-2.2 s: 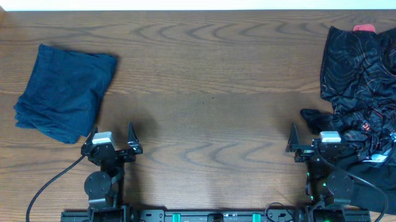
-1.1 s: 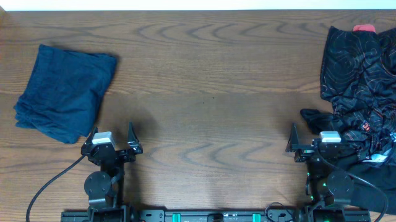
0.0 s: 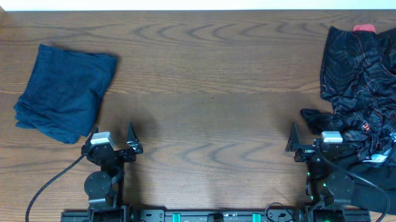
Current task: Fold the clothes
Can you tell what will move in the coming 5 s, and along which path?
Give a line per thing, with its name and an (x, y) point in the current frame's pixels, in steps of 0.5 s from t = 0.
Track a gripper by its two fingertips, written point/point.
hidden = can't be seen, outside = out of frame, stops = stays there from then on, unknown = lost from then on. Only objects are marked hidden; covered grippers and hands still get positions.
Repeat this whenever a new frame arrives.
black jersey with contour-line pattern: (361, 94) (361, 92) (360, 91) (360, 89) (359, 87) (358, 85) (349, 76) (296, 74) (279, 76) (273, 78) (273, 78)
robot's left gripper: (99, 128)/(131, 123) (107, 125)/(138, 122) (110, 123)/(140, 118) (110, 123)/(140, 118) (110, 123)/(140, 118) (110, 123)/(140, 118) (110, 123)/(140, 118) (110, 123)/(140, 118) (111, 115)/(142, 111) (157, 102)/(183, 102) (191, 96)/(215, 97)
robot's right gripper: (294, 123)/(329, 123) (302, 117)/(338, 120) (304, 102)/(339, 106) (345, 132)/(378, 146) (356, 138)/(358, 139) (358, 124)/(358, 124) (305, 79)/(305, 79) (220, 63)/(226, 59) (267, 63)/(286, 60) (325, 87)/(355, 97) (326, 90)/(356, 101)

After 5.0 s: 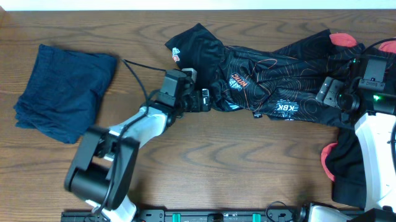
black jersey with contour-line pattern: (273, 78) (273, 77) (263, 75) (229, 69) (228, 69) (227, 70) (226, 79) (226, 85) (226, 85) (226, 85) (232, 88)
robot's left gripper: (191, 96)/(215, 97) (206, 95)/(218, 94) (179, 62)/(180, 62) (150, 85)/(173, 72) (196, 110)/(219, 103) (220, 106)/(224, 105) (182, 125)/(186, 124) (163, 127)/(170, 125) (163, 127)/(170, 124) (163, 127)/(170, 124) (159, 129)/(174, 124)
robot's right gripper: (326, 90)/(356, 101) (326, 90)/(356, 102) (326, 90)/(356, 101) (325, 91)/(356, 102) (325, 92)/(356, 104) (324, 92)/(356, 104) (323, 95)/(352, 106) (310, 110)/(337, 121) (305, 118)/(323, 132) (319, 120)/(320, 121) (342, 124)/(342, 124)

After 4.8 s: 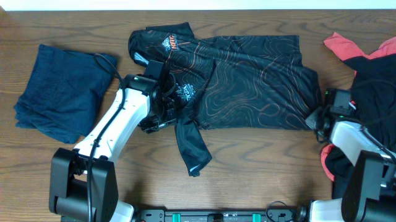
black jersey with contour-line pattern: (226, 86) (240, 90) (244, 91) (244, 91) (244, 91) (243, 91) (240, 90) stops
robot's left gripper: (160, 128)/(173, 124) (159, 129)/(175, 124) (172, 114)/(192, 109) (178, 111)/(193, 107) (179, 109)/(187, 107) (181, 106)/(181, 105) (151, 94)/(152, 94) (138, 98)/(146, 94) (175, 126)/(189, 121) (172, 129)/(187, 123) (164, 128)/(182, 122)
robot's right gripper: (323, 126)/(323, 126) (362, 121)/(362, 121) (363, 123)/(363, 123) (363, 123)/(363, 123) (363, 124)/(363, 124) (363, 124)/(363, 124) (358, 122)/(358, 122) (356, 123)/(356, 123) stops

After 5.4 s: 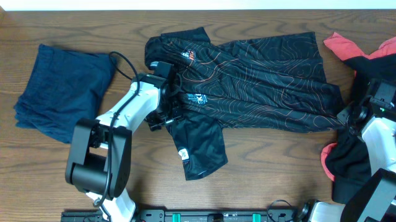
black jersey with contour-line pattern: (238, 90) (238, 90) (237, 91) (232, 89) (227, 94) (226, 97) (224, 102) (223, 107) (223, 104) (223, 99) (222, 100)
robot's left gripper: (162, 127)/(179, 122) (168, 129)/(185, 124) (171, 129)/(172, 129) (148, 115)/(148, 114) (132, 139)/(132, 139) (124, 132)/(125, 132) (125, 151)/(126, 151) (124, 161)/(125, 161) (127, 149)/(128, 148) (131, 127)/(132, 127) (135, 117)/(136, 117)
robot's right gripper: (354, 123)/(354, 123) (354, 123)/(354, 123) (353, 124)/(353, 124) (345, 123)/(345, 123) (351, 127)/(351, 127) (358, 122)/(358, 122) (352, 136)/(352, 136) (350, 147)/(350, 147) (347, 141)/(347, 141) (337, 117)/(337, 117) (323, 105)/(323, 105)

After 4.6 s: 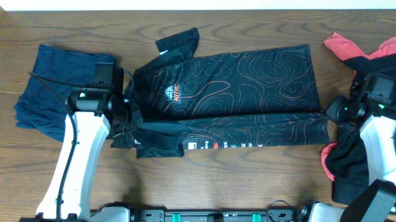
robot's left gripper: (132, 125)/(132, 125) (136, 114)/(136, 114) (136, 106)/(137, 105) (136, 113)/(152, 107) (162, 122)/(179, 121) (177, 138)/(192, 139) (183, 139)/(183, 139) (186, 102)/(187, 102) (169, 105)/(185, 104) (140, 53)/(165, 50) (154, 48)/(174, 46)
robot's right gripper: (333, 112)/(333, 112) (323, 104)/(323, 104) (321, 103)/(321, 103) (313, 106)/(321, 110) (316, 120)/(324, 124) (316, 121)/(324, 125) (316, 121)/(324, 125) (316, 121)/(324, 125) (315, 121)/(323, 125) (314, 81)/(334, 88) (306, 84)/(325, 90)

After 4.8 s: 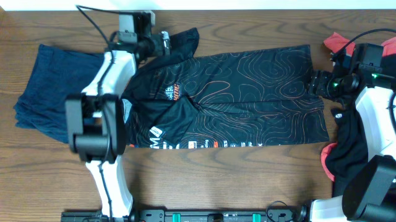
robot's left gripper: (148, 43)/(171, 41) (156, 47)/(176, 46) (174, 40)/(176, 40) (167, 35)/(167, 35) (159, 33)/(173, 30) (173, 44)/(187, 43) (170, 40)/(184, 39) (167, 39)/(182, 38) (169, 41)/(179, 41) (177, 40)/(178, 40) (174, 39)/(175, 39)
robot's right gripper: (306, 84)/(326, 90) (307, 84)/(325, 89) (307, 83)/(324, 89) (306, 77)/(325, 81) (292, 82)/(312, 85) (290, 85)/(310, 88) (289, 87)/(308, 90) (288, 86)/(307, 89) (288, 87)/(307, 89) (290, 76)/(309, 78) (300, 47)/(318, 49)

